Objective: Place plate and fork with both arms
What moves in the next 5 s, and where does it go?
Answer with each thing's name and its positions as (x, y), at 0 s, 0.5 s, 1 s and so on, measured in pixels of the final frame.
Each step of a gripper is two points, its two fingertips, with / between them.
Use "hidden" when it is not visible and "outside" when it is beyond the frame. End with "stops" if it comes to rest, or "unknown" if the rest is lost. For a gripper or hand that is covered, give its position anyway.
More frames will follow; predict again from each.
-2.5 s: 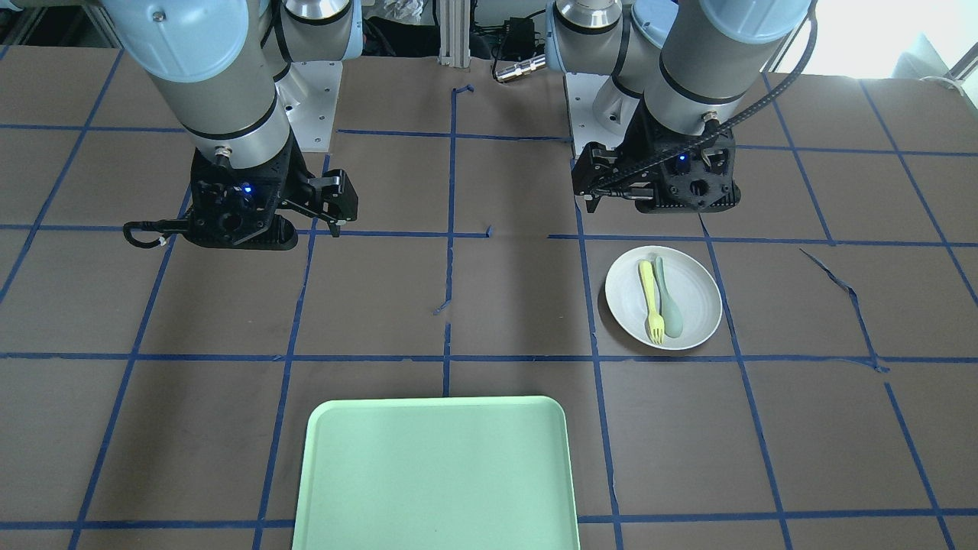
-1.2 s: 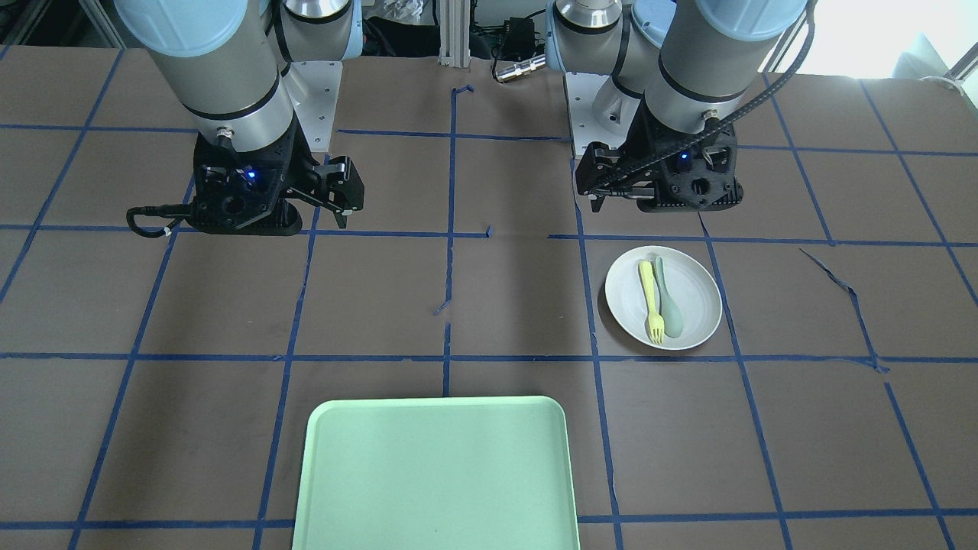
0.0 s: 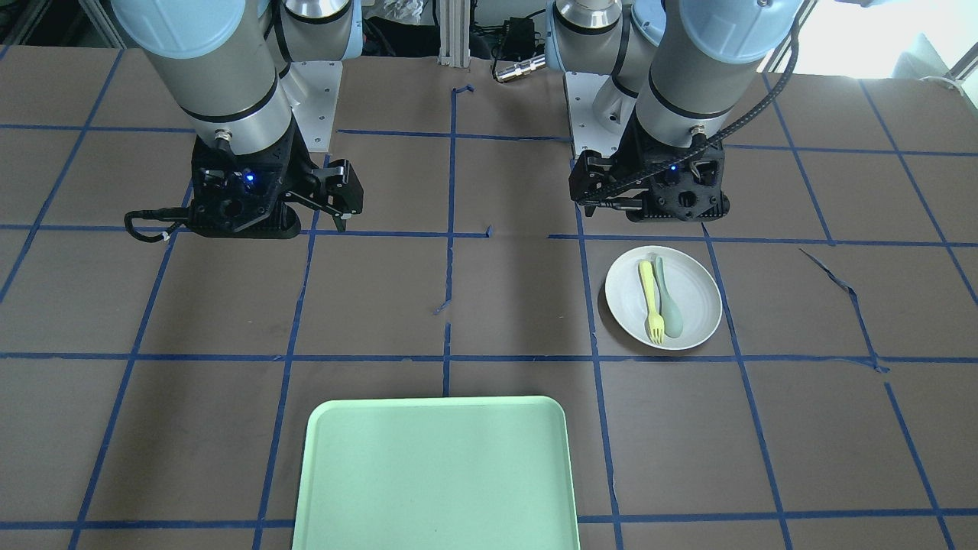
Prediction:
white round plate: (663, 298) (663, 298) (663, 298) (663, 298) (663, 298) (663, 298) (668, 310) (614, 363) (557, 418) (500, 474) (465, 480)
yellow plastic fork: (651, 301) (651, 301) (651, 301) (651, 301) (651, 301) (651, 302) (654, 318) (601, 371) (545, 426) (489, 481) (453, 487)
pale green spoon: (668, 298) (668, 298) (668, 298) (668, 298) (668, 298) (668, 299) (672, 317) (620, 367) (564, 420) (509, 472) (474, 476)
robot's left gripper: (660, 210)/(590, 212) (679, 219)/(609, 221) (790, 266)/(730, 268) (759, 279)/(716, 279) (735, 290)/(702, 290) (721, 297)/(705, 297) (718, 301)/(716, 301) (751, 319)/(750, 319) (682, 391)/(680, 391) (577, 475)/(575, 474) (516, 478)/(514, 477)
robot's right gripper: (341, 227)/(264, 226) (343, 231)/(267, 230) (345, 236)/(270, 235) (346, 238)/(272, 237) (348, 243)/(274, 242) (347, 246)/(274, 245) (346, 247)/(272, 246) (346, 247)/(272, 247) (342, 248)/(267, 252) (328, 251)/(252, 255) (326, 251)/(251, 255)

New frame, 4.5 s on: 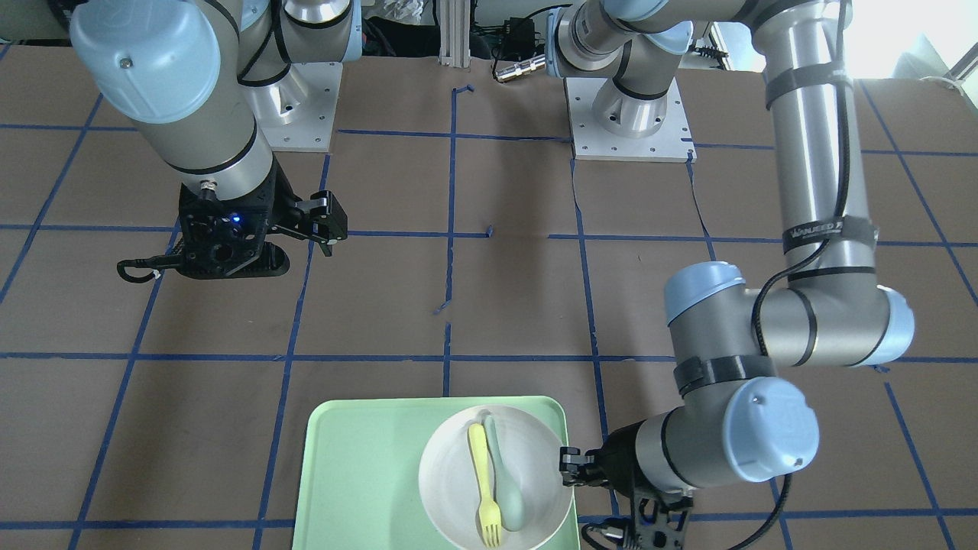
white round plate: (495, 478) (462, 480) (431, 481) stops
yellow plastic fork: (484, 486) (450, 487) (419, 487) (420, 487) (421, 487) (422, 487) (422, 487) (422, 487) (422, 487) (416, 488) (386, 493)
pale green spoon: (504, 477) (472, 476) (442, 475) stops
robot's left gripper: (570, 477)/(568, 476) (513, 477)/(511, 477) (509, 494)/(493, 489) (577, 487)/(520, 472) (665, 412)/(599, 402) (682, 410)/(617, 401) (685, 410)/(618, 401) (686, 418)/(620, 410) stops
robot's right gripper: (327, 251)/(252, 255) (327, 251)/(252, 255) (328, 260)/(253, 264) (339, 327)/(264, 331) (380, 416)/(314, 419) (408, 469)/(364, 472) (424, 480)/(388, 482) (430, 480)/(396, 482) (430, 480)/(398, 481) (430, 479)/(403, 480) (419, 480)/(413, 480)

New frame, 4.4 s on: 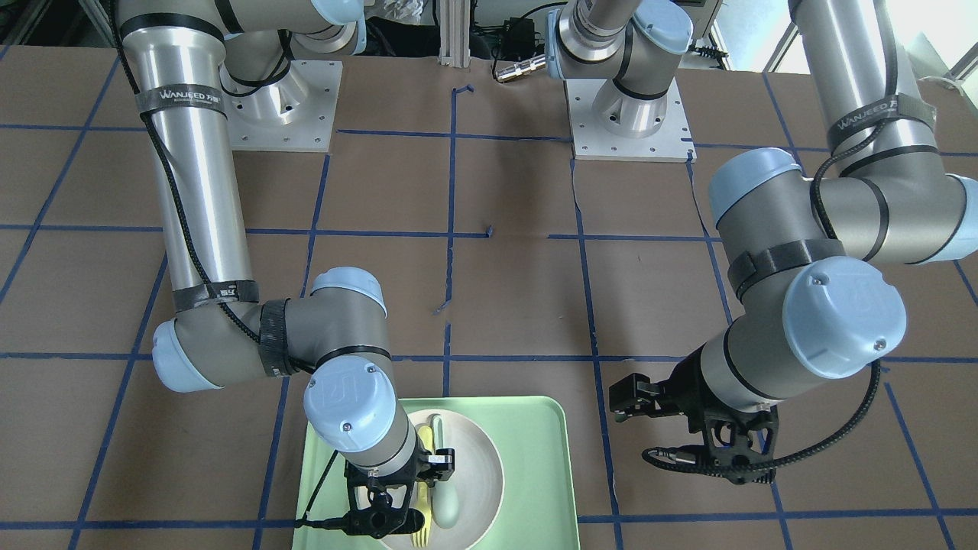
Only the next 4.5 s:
yellow plastic fork: (422, 487) (392, 492) (362, 497) (332, 503) (341, 499) (351, 494) stops
robot's left gripper: (688, 423)/(621, 415) (689, 422)/(622, 413) (692, 422)/(625, 413) (691, 420)/(624, 412) (688, 420)/(621, 411) (691, 404)/(621, 396) (687, 347)/(617, 348) (683, 297)/(611, 300) (692, 261)/(619, 265) (690, 247)/(618, 249)
robot's right gripper: (431, 479)/(401, 480) (419, 480)/(414, 480) (395, 482)/(389, 482) (337, 488)/(332, 487) (346, 483)/(312, 481) (359, 448)/(289, 443) (337, 343)/(263, 340) (309, 266)/(230, 263) (311, 249)/(231, 246) (310, 249)/(230, 245)

